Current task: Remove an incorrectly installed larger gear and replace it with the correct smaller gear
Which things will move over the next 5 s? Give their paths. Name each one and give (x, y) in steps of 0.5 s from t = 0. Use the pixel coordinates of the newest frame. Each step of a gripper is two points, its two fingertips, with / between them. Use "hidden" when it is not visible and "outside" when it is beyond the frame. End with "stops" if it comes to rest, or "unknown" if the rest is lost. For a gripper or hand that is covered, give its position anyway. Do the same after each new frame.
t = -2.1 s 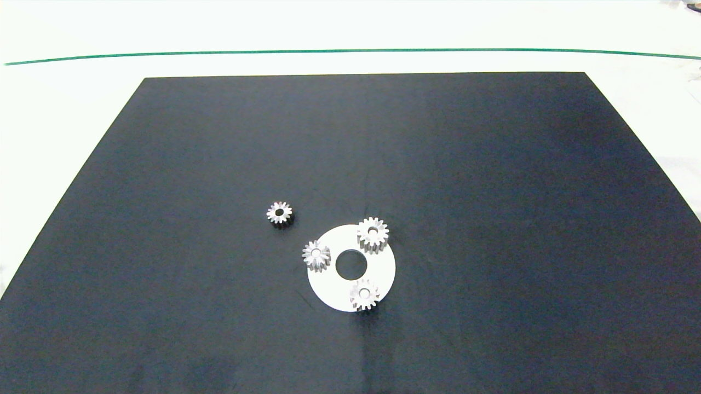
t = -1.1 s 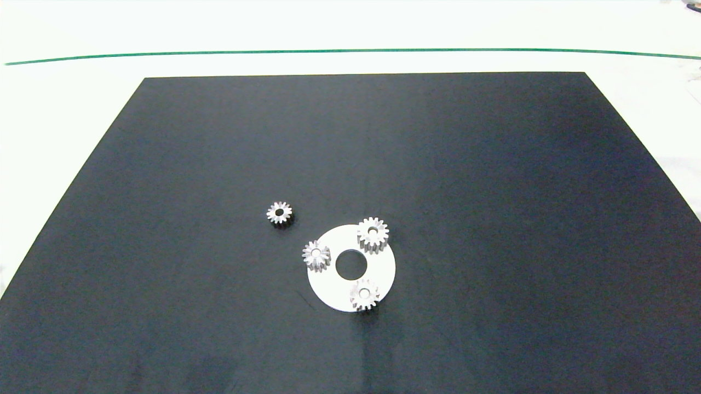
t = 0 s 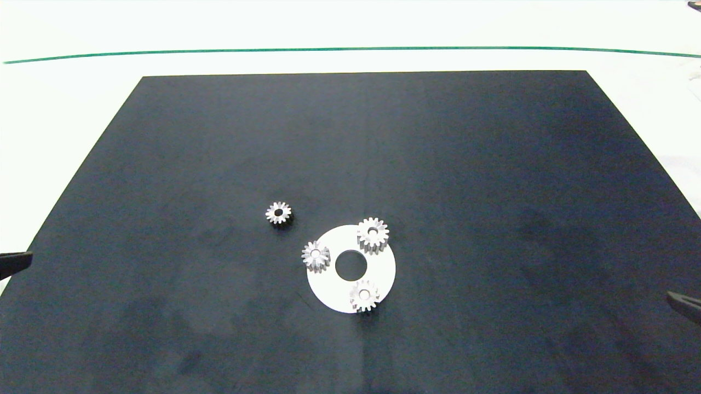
robot's left gripper: outside/(23, 260) outside/(49, 271) outside/(36, 266) outside/(30, 265) outside/(21, 261) outside/(21, 261) outside/(18, 260) outside/(15, 261) outside/(15, 262) outside/(13, 262) outside/(24, 279)
robot's right gripper: (674, 292)/outside (508, 223)/(547, 174) (449, 224)/(476, 172) (402, 243)/(429, 188) (382, 246)/(410, 194) (373, 248)/(401, 197) (361, 247)/(389, 197) (355, 246)/(383, 197) (360, 251)/(386, 202) (358, 249)/(383, 203) (358, 250)/(378, 211)

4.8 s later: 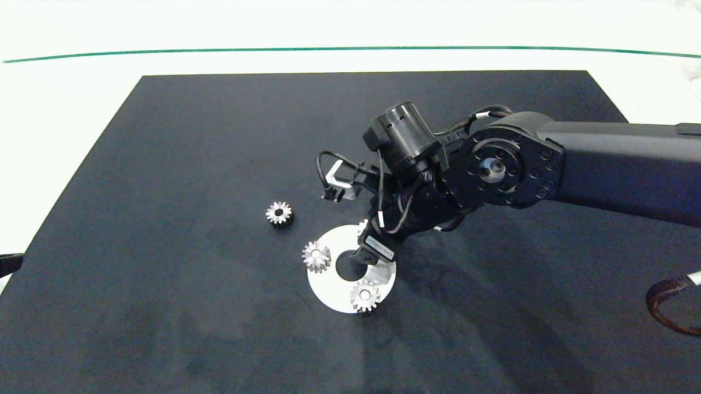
larger silver gear: (372, 234) (372, 234) (372, 234) (372, 232) (371, 229) (370, 226) (400, 217) (431, 210) (438, 216) (444, 221) (444, 221)
robot's left gripper: outside/(13, 262) outside/(20, 272) outside/(14, 263) outside/(14, 263) outside/(14, 263) outside/(15, 264) outside/(19, 265) outside/(20, 267) outside/(20, 267) outside/(22, 267) outside/(64, 262)
robot's right gripper: (356, 250)/(378, 209) (361, 249)/(379, 215) (364, 246)/(378, 219) (366, 243)/(376, 223) (366, 241)/(375, 224) (365, 235)/(374, 218) (377, 216)/(387, 199) (424, 219)/(434, 204) (423, 238)/(453, 198) (430, 233)/(462, 192) (502, 177)/(558, 150)

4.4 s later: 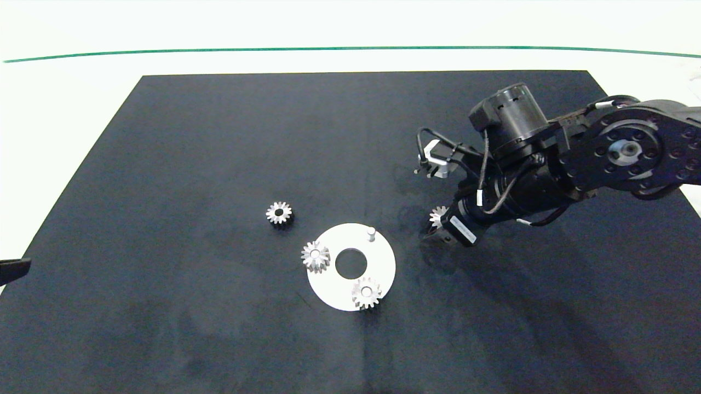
robot's left gripper: outside/(21, 267) outside/(48, 270) (85, 159)/(161, 190) (207, 137)/(266, 163) (249, 173)/(297, 197) (251, 181)/(300, 204) (256, 185)/(305, 206) (260, 194)/(308, 214) (260, 197)/(303, 215) (260, 209)/(296, 224) (268, 212)/(296, 224)
robot's right gripper: (427, 237)/(457, 196) (476, 189)/(525, 157) (626, 144)/(696, 129) (683, 111)/outside (665, 117)/outside (663, 118)/outside (661, 119)/outside (659, 119)/outside (656, 120)/outside (653, 122)/outside (650, 123)/outside

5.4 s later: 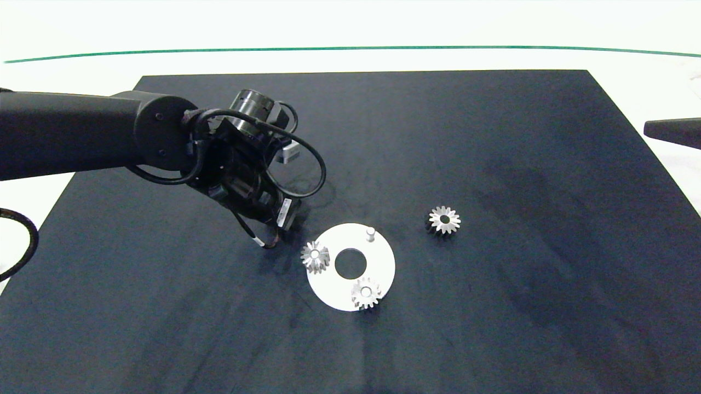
robot's left gripper: (271, 212)/(293, 221) (275, 215)/(290, 221) (278, 217)/(286, 221) (280, 211)/(283, 213) (311, 210)/(314, 211) (334, 210)/(337, 212) (352, 227)/(355, 230) (354, 236)/(357, 238) (351, 225)/(354, 228) (370, 229)/(373, 232) (372, 237)/(375, 239)

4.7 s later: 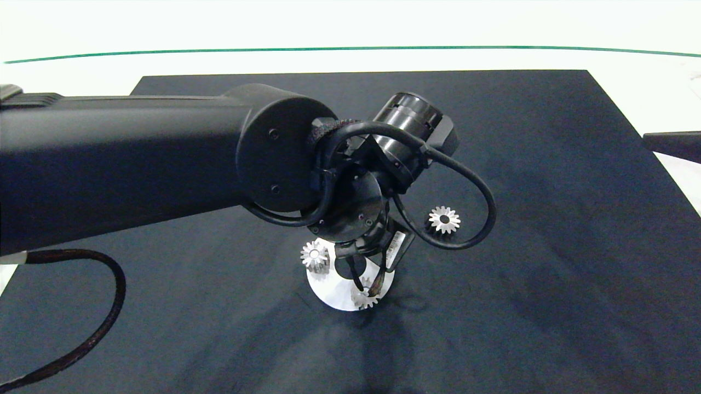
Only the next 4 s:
robot's left gripper: (370, 233)/(373, 236) (369, 237)/(372, 239) (363, 224)/(366, 226) (365, 225)/(368, 227) (368, 228)/(371, 231) (368, 230)/(371, 232) (359, 222)/(384, 242) (348, 214)/(396, 252) (338, 205)/(388, 241)

